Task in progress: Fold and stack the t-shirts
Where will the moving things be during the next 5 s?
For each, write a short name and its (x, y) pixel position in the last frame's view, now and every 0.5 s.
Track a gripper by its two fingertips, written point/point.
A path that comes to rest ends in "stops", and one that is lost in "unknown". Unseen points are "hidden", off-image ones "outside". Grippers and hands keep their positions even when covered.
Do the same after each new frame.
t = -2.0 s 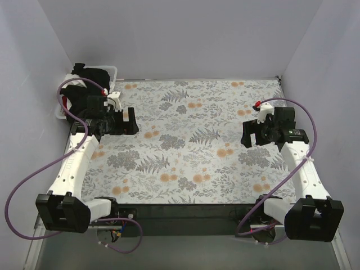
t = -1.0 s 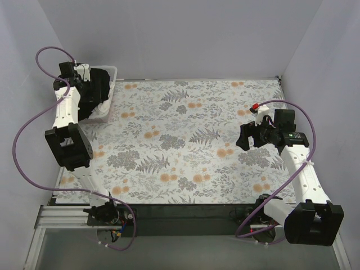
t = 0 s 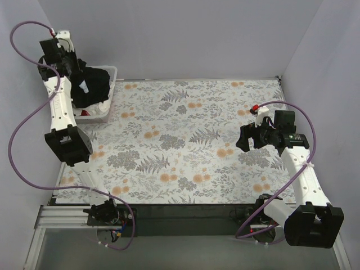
black t-shirt: (88, 86) (79, 56) (149, 66) (187, 127) (187, 127) (187, 127) (187, 130) (191, 131) stops
robot's left gripper: (84, 66)/(84, 66) outside outside (110, 101)/(114, 86) (129, 141)/(140, 130) (134, 153)/(145, 146) (139, 152)/(146, 149) (144, 107)/(151, 102) (166, 144)/(175, 142) (178, 162)/(187, 164) (177, 162)/(187, 164)
robot's right gripper: (237, 143)/(252, 136) (237, 143)/(252, 136) (237, 143)/(252, 136) (237, 144)/(253, 137) (225, 159)/(237, 151) (220, 167)/(230, 159) (222, 167)/(222, 167) (191, 170)/(193, 154) (225, 150)/(234, 138) (244, 127)/(252, 122) (244, 123)/(251, 120)

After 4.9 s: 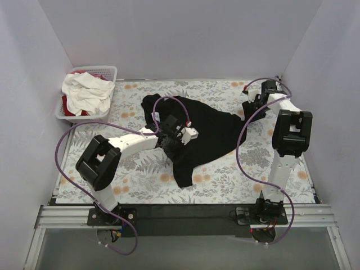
black t-shirt: (193, 132) (196, 128) (195, 117) (195, 116) (194, 115) (194, 121) (193, 124) (191, 124) (191, 124) (191, 124) (190, 114)
robot's left gripper: (177, 162)/(187, 164) (177, 160)/(183, 161) (165, 134)/(174, 133) (172, 158)/(185, 159) (168, 148)/(168, 148) (164, 129)/(166, 129) (158, 158)/(169, 161) (163, 167)/(170, 169) (168, 162)/(175, 164) (165, 167)/(165, 167) (153, 122)/(153, 122)
robot's right gripper: (245, 122)/(251, 120) (247, 124)/(247, 124) (260, 135)/(260, 135) (257, 119)/(257, 119) (255, 118)/(255, 118) (255, 122)/(255, 122) (256, 135)/(256, 135) (257, 135)/(257, 135) (256, 135)/(256, 135) (256, 135)/(256, 135) (263, 102)/(263, 102)

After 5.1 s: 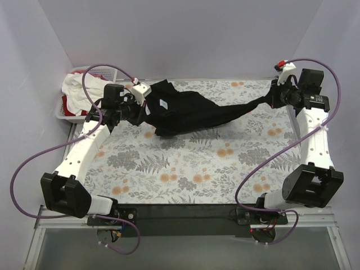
black t-shirt: (189, 111) (193, 112) (201, 92) (206, 77) (196, 96) (187, 132) (203, 162) (200, 163) (200, 149) (200, 150) (201, 152)
robot's left gripper: (153, 121)/(153, 121) (156, 136)/(156, 136) (135, 54)/(135, 54) (116, 27)/(116, 27) (93, 38)/(93, 38) (32, 60)/(32, 60) (128, 89)/(128, 89) (147, 98)/(147, 98) (149, 93)/(149, 93) (159, 102)/(159, 102) (159, 116)/(159, 116)
robot's right gripper: (264, 98)/(264, 98) (257, 118)/(257, 118) (284, 48)/(284, 48) (319, 16)/(319, 16) (345, 31)/(345, 31) outside (290, 86)/(290, 86) (261, 101)/(261, 101) (259, 91)/(259, 91) (258, 95)/(258, 95) (262, 94)/(262, 94)

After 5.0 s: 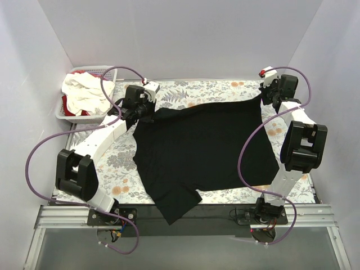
robot's left gripper: (159, 116)/(159, 116) (157, 137)/(157, 137) (157, 142)/(157, 142) (158, 145)/(158, 145) (157, 153)/(163, 152) (171, 136)/(178, 133) (172, 139)/(178, 136) (186, 144)/(186, 144) (177, 140)/(181, 138) (146, 121)/(151, 118) (143, 129)/(145, 128)
robot's right gripper: (262, 94)/(262, 94) (263, 106)/(263, 106) (264, 112)/(264, 112) (265, 113)/(265, 113) (263, 120)/(274, 114) (257, 116)/(262, 113) (256, 119)/(261, 117) (257, 120)/(262, 117) (257, 116)/(262, 114) (251, 116)/(255, 113) (252, 117)/(256, 115)

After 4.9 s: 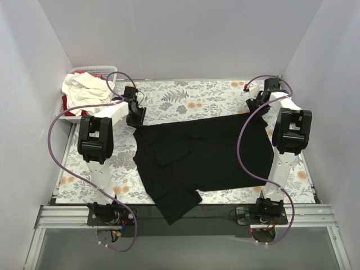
black t-shirt: (202, 159) (201, 155) (198, 145) (198, 144) (198, 144) (198, 144) (198, 144) (198, 144) (196, 145) (194, 142) (195, 134)
robot's left gripper: (143, 129)/(146, 128) (144, 122)/(144, 122) (137, 104)/(146, 99) (138, 119)/(152, 116) (143, 165)/(155, 165) (142, 172)/(155, 173) (146, 182)/(155, 187) (151, 184)/(157, 188) (150, 189)/(150, 189) (152, 166)/(152, 166) (153, 142)/(153, 142)
robot's right gripper: (252, 117)/(256, 115) (252, 117)/(256, 115) (249, 110)/(259, 106) (252, 118)/(265, 106) (255, 176)/(260, 168) (263, 176)/(266, 168) (264, 169)/(264, 169) (263, 168)/(263, 168) (263, 167)/(263, 167) (264, 154)/(264, 154) (262, 138)/(262, 138)

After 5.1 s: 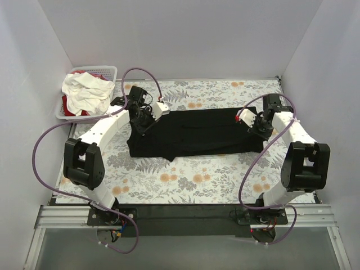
robot's left gripper: (154, 138)/(154, 138) (156, 132)/(156, 132) (154, 129)/(154, 129) (150, 124)/(154, 124) (135, 142)/(141, 138) (137, 148)/(143, 143) (137, 149)/(144, 143) (138, 151)/(141, 149) (136, 149)/(137, 149) (137, 138)/(141, 136) (148, 142)/(152, 138)
robot's right gripper: (261, 136)/(261, 136) (259, 133)/(259, 133) (258, 129)/(258, 129) (258, 123)/(263, 115) (263, 144)/(269, 142) (259, 146)/(265, 144) (261, 146)/(262, 145) (263, 143)/(263, 143) (267, 141)/(267, 141) (258, 128)/(264, 125) (200, 136)/(206, 133)

